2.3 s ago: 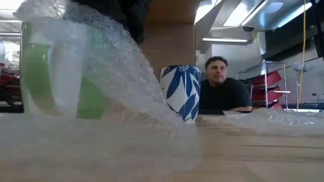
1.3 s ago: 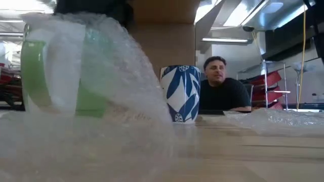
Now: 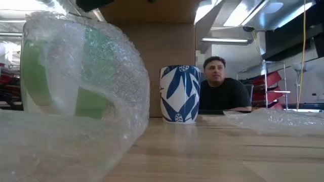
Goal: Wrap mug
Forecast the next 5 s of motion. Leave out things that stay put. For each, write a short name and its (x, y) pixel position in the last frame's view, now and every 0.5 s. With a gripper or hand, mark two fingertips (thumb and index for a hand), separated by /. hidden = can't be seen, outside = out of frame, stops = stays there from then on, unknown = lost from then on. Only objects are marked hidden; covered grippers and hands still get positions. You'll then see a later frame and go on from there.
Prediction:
green and white mug: (68, 76) (68, 76) (68, 76) (68, 76) (68, 76) (73, 76) (79, 76) (82, 77) (82, 77) (78, 78) (78, 78)
clear bubble wrap sheet: (73, 100) (74, 100) (74, 100) (74, 101) (74, 99) (86, 88) (100, 76) (107, 68) (101, 67) stops
left gripper: outside outside outside outside outside outside outside (80, 14)/(69, 10) (70, 18)/(58, 15) (76, 13)/(68, 8) (75, 11)/(67, 7)
right gripper: (85, 11)/(94, 6) (104, 16)/(114, 11) (116, 25)/(127, 21) (125, 39)/(132, 34) (159, 31)/(166, 26) (147, 26)/(155, 22) (121, 22)/(131, 19) (106, 24)/(116, 22) (106, 33)/(116, 33) (94, 33)/(104, 33) (94, 33)/(104, 33)

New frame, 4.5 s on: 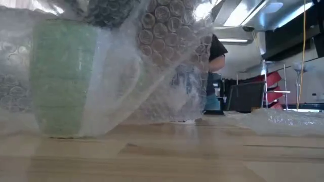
green and white mug: (78, 78) (78, 78) (77, 77) (72, 75) (68, 73) (74, 75) (81, 78) (81, 77) (81, 78) (85, 77) (85, 77)
clear bubble wrap sheet: (99, 66) (99, 66) (98, 65) (93, 64) (88, 62) (90, 63) stops
left gripper: (76, 13)/(68, 8) (75, 11)/(67, 7) (71, 11)/(62, 8) (59, 18)/(46, 15) (51, 23)/(32, 21) (59, 22)/(43, 19) (71, 18)/(59, 14) (73, 13)/(60, 10) (67, 16)/(54, 13) (50, 27)/(37, 25) (49, 25)/(36, 23)
right gripper: (94, 33)/(104, 33) (94, 33)/(104, 33) (94, 32)/(104, 32) (97, 30)/(107, 30) (99, 28)/(109, 28) (103, 33)/(113, 34) (110, 40)/(120, 43) (113, 40)/(124, 43) (110, 39)/(120, 42) (103, 34)/(113, 36) (102, 29)/(112, 32)
human hand on the left: outside outside (231, 57)/(237, 61) outside outside outside (225, 56)/(230, 61) outside (205, 97)/(205, 104) outside outside
human hand on the right: outside outside (254, 34)/(261, 32) (236, 28)/(243, 28) (213, 31)/(216, 33) (208, 42)/(208, 41) (225, 52)/(228, 50) (245, 104)/(247, 109) (274, 90)/(278, 96) (248, 90)/(253, 93) (229, 106)/(234, 110)

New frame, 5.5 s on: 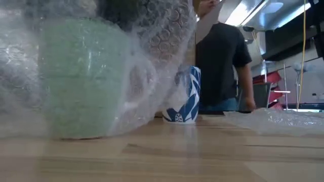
green and white mug: (87, 77) (88, 77) (91, 78) (90, 78) (86, 77) (87, 73) (90, 69) (90, 69) (90, 69) (95, 74) (98, 75)
left gripper: (51, 25)/(38, 23) (50, 27)/(35, 25) (58, 33)/(42, 33) (56, 32)/(38, 32) (53, 30)/(35, 30) (47, 31)/(30, 31) (46, 33)/(30, 33) (46, 33)/(30, 33) (46, 33)/(30, 33) (58, 34)/(43, 36) (61, 35)/(46, 38)
right gripper: (104, 38)/(114, 39) (104, 28)/(115, 28) (97, 37)/(110, 37) (101, 33)/(113, 33) (98, 31)/(110, 31) (100, 20)/(121, 25) (108, 6)/(140, 18) (111, 3)/(142, 13) (111, 3)/(142, 13) (99, 43)/(130, 40) (87, 60)/(118, 52)
human hand on the left: outside (223, 73)/(225, 80) (221, 72)/(223, 79) (214, 72)/(218, 78) (202, 69)/(205, 75) outside outside outside outside outside outside
human hand on the right: (248, 108)/(253, 111) (221, 68)/(218, 79) (221, 72)/(216, 79) (216, 72)/(210, 77) (214, 78)/(215, 83) (216, 78)/(219, 83) (199, 59)/(197, 65) (197, 57)/(195, 63) (215, 91)/(218, 99) (251, 102)/(256, 108) (246, 104)/(251, 110)

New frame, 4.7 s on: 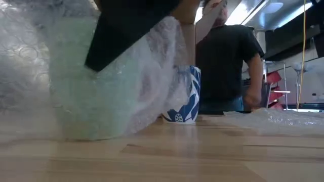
green and white mug: (98, 77) (98, 74) (97, 69) (105, 77) (103, 70) (110, 71) (113, 75) (111, 76) (108, 75) (104, 74) (100, 75)
clear bubble wrap sheet: (89, 71) (91, 69) (93, 66) (92, 72) (93, 67) (91, 69) (90, 72) (90, 73) (90, 71) stops
left gripper: (66, 35)/(51, 38) (58, 35)/(43, 38) (48, 33)/(33, 35) (71, 35)/(56, 38) (56, 35)/(43, 38) (65, 39)/(51, 42) (73, 39)/(57, 43) (73, 37)/(56, 41) (67, 35)/(51, 39) (62, 33)/(46, 36) (52, 31)/(37, 34)
right gripper: (92, 69)/(121, 58) (84, 54)/(116, 48) (104, 9)/(132, 13) (88, 87)/(121, 73) (114, 14)/(138, 19) (114, 34)/(140, 34) (98, 78)/(129, 67) (97, 84)/(127, 73) (107, 66)/(133, 59) (116, 47)/(138, 46) (113, 42)/(136, 41)
human hand on the right: (245, 101)/(250, 108) (247, 107)/(252, 111) (250, 108)/(255, 112) (240, 106)/(245, 111) (208, 95)/(210, 100) outside outside outside outside outside outside

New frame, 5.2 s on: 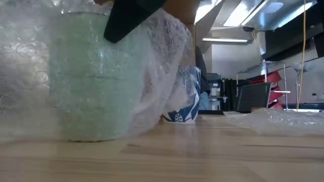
green and white mug: (98, 76) (98, 76) (98, 76) (100, 76) (99, 77) (105, 78) (89, 77) (52, 72) (46, 72) (45, 72) (44, 69)
clear bubble wrap sheet: (91, 70) (91, 70) (91, 71) (92, 72) (92, 74) (99, 71) (90, 72) (72, 71) (71, 70) stops
left gripper: (48, 30)/(33, 33) (46, 30)/(30, 33) (56, 30)/(40, 33) (66, 32)/(49, 35) (74, 31)/(57, 31) (80, 28)/(67, 28) (70, 27)/(55, 27) (35, 15)/(23, 13) outside outside outside
right gripper: (110, 41)/(134, 40) (109, 41)/(133, 40) (91, 34)/(124, 33) (102, 10)/(126, 12) (104, 29)/(120, 32) (106, 44)/(121, 44) (89, 44)/(106, 45) (70, 27)/(94, 33) (69, 25)/(94, 33) (76, 25)/(99, 32) (94, 23)/(108, 30)
human hand on the right: outside outside outside outside (204, 95)/(207, 99) (212, 87)/(215, 90) (217, 88)/(220, 91) (222, 88)/(225, 91) (217, 91)/(221, 94) (206, 101)/(211, 106) (211, 104)/(217, 109)

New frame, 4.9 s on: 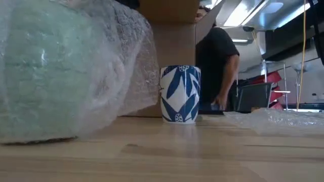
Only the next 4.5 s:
green and white mug: (45, 70) (43, 68) (55, 70) (55, 70) (67, 76) (70, 76) (59, 74) (48, 73) (39, 73) (36, 71)
clear bubble wrap sheet: (70, 68) (70, 67) (72, 71) (72, 71) (75, 73) (75, 72) (70, 72) (66, 70) (62, 68) (62, 69)
left gripper: outside outside outside outside (48, 20)/(35, 18) (53, 23)/(40, 20) (48, 19)/(35, 17) (43, 15)/(30, 13) (43, 18)/(28, 15) (33, 20)/(18, 18)
right gripper: (96, 23)/(109, 30) (85, 23)/(103, 30) (91, 33)/(104, 35) (91, 33)/(104, 35) (73, 33)/(91, 35) (87, 16)/(109, 15) (99, 41)/(114, 44) (100, 53)/(109, 56) (93, 48)/(101, 52) (86, 43)/(94, 47)
human hand on the right: (213, 104)/(219, 109) (205, 104)/(210, 109) (208, 105)/(212, 110) (202, 107)/(208, 111) (208, 107)/(213, 111) (204, 107)/(209, 111) (217, 108)/(222, 111) (202, 106)/(208, 111) (211, 107)/(215, 111) (205, 108)/(210, 112)

